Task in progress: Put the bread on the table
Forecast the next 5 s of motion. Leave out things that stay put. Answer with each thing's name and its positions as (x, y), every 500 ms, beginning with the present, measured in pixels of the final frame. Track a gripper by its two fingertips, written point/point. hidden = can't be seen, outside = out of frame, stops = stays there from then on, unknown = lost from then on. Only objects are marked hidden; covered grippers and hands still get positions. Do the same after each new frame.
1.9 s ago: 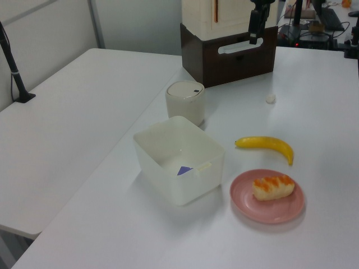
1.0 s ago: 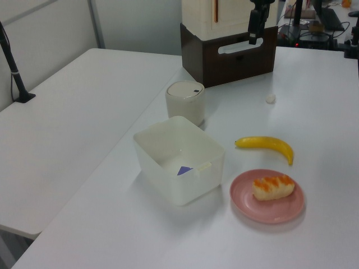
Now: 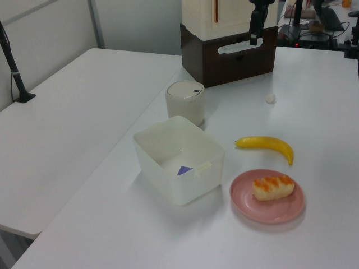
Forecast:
gripper: (259, 35)/(253, 45) (260, 34)/(254, 44) (257, 40)/(252, 50) (255, 62)/(253, 73) (267, 77)/(269, 89) (269, 112)/(274, 127) (280, 139)/(289, 157) (281, 160)/(291, 178) (277, 171)/(287, 190) (275, 175)/(282, 189) (276, 179)/(281, 189)

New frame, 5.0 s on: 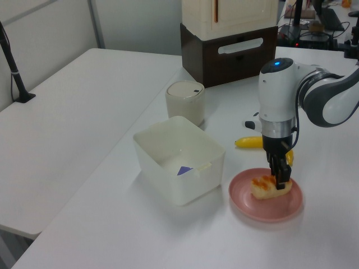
bread loaf with browned top: (271, 187) (268, 186) (256, 166) (251, 145) (251, 123) (254, 106) (261, 98) (265, 108) (267, 117) stops
gripper: (276, 179)/(280, 188) (273, 178)/(278, 187) (262, 160)/(265, 168) (257, 139)/(258, 146) (258, 119)/(257, 125) (263, 102)/(260, 107) (271, 90)/(267, 95) (275, 104)/(271, 109) (275, 103)/(270, 111) (271, 93)/(264, 103) (260, 65)/(253, 74)

